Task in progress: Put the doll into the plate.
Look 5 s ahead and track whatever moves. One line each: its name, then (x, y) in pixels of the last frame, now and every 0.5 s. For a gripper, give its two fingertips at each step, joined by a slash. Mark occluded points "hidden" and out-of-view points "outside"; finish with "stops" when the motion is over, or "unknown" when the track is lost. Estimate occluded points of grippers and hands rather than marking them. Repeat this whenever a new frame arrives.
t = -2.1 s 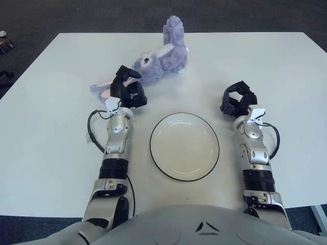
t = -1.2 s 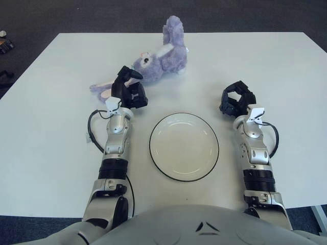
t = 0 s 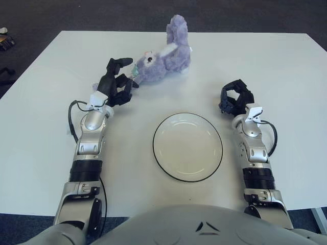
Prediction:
left gripper: (131, 81)/(132, 60) (135, 77)/(130, 46) (140, 70)/(131, 31) (148, 60)/(143, 19) (156, 53)/(155, 13) (158, 56)/(159, 26) (159, 57)/(161, 32) (160, 57)/(161, 34) (160, 58)/(161, 35) (157, 61)/(160, 41) (153, 66)/(157, 47)
right gripper: (223, 91)/(225, 88) (220, 91)/(221, 87) (219, 90)/(220, 86) (219, 90)/(219, 86) (219, 89)/(219, 86) (218, 89)/(218, 86) (218, 90)/(218, 86) (222, 91)/(222, 87) (230, 86)/(231, 83) (232, 83)/(233, 80) (232, 81)/(232, 78)

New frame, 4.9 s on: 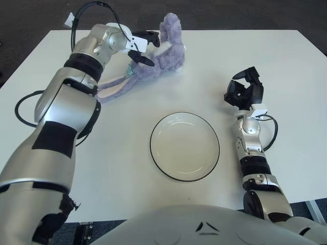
left gripper: (154, 65)/(158, 46) (148, 69)/(151, 51) (144, 72)/(149, 50) (145, 67)/(149, 40) (148, 69)/(152, 42) (154, 73)/(156, 49) (158, 77)/(159, 54) (159, 80)/(159, 57) (160, 81)/(159, 58) (161, 82)/(159, 59) (162, 83)/(159, 61)
right gripper: (232, 81)/(232, 78) (232, 81)/(232, 78) (232, 81)/(232, 78) (232, 81)/(232, 78) (232, 81)/(232, 79) (232, 81)/(232, 79) (234, 81)/(234, 79) (236, 81)/(236, 79) (236, 82)/(237, 80) (236, 83)/(237, 81) (237, 84)/(238, 82)

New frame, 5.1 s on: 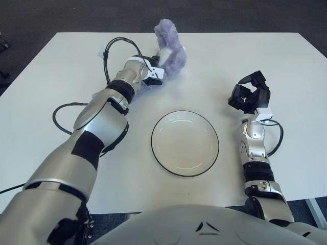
purple plush rabbit doll: (157, 66) (157, 66) (157, 66) (156, 67) (154, 66) (154, 66) (154, 66) (156, 68) (159, 69) (162, 71) (165, 68)
left gripper: (162, 84)/(159, 61) (163, 85)/(159, 62) (163, 84)/(158, 62) (161, 83)/(156, 61) (161, 82)/(155, 60) (160, 81)/(154, 60) (160, 81)/(154, 60) (158, 83)/(155, 61) (157, 86)/(157, 62) stops

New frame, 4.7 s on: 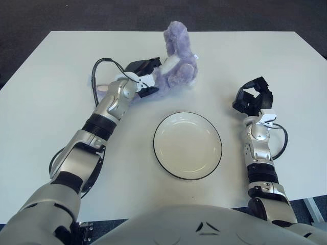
purple plush rabbit doll: (163, 71) (166, 66) (168, 63) (172, 69) (176, 75) (179, 80) (184, 93) (185, 101) (187, 107) (189, 110) (191, 110)
left gripper: (158, 89)/(161, 64) (158, 87)/(161, 60) (158, 85)/(162, 56) (158, 92)/(165, 61) (158, 98)/(168, 67) (158, 105)/(171, 72) (159, 117)/(174, 84) (157, 124)/(175, 92) (155, 129)/(176, 97) stops

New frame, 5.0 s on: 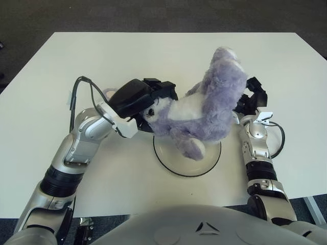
purple plush rabbit doll: (191, 110) (192, 106) (195, 113) (196, 115) stops
left gripper: (154, 131)/(177, 100) (158, 133)/(178, 95) (159, 133)/(180, 94) (158, 132)/(180, 91) (158, 130)/(179, 88) (157, 128)/(178, 84) (157, 113)/(171, 71) (157, 91)/(160, 61) (146, 80)/(148, 60) (135, 68)/(137, 59) (127, 64)/(131, 59)

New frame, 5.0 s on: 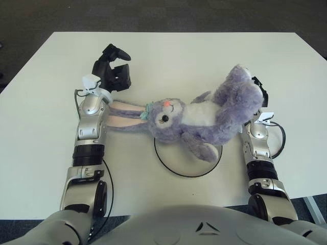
left gripper: (127, 64)/(131, 59) (126, 69)/(130, 64) (122, 70)/(126, 65) (118, 71)/(122, 67) (122, 74)/(126, 71) (128, 78)/(132, 75) (135, 82)/(139, 78) (139, 85)/(143, 80) (140, 86)/(144, 82) stops

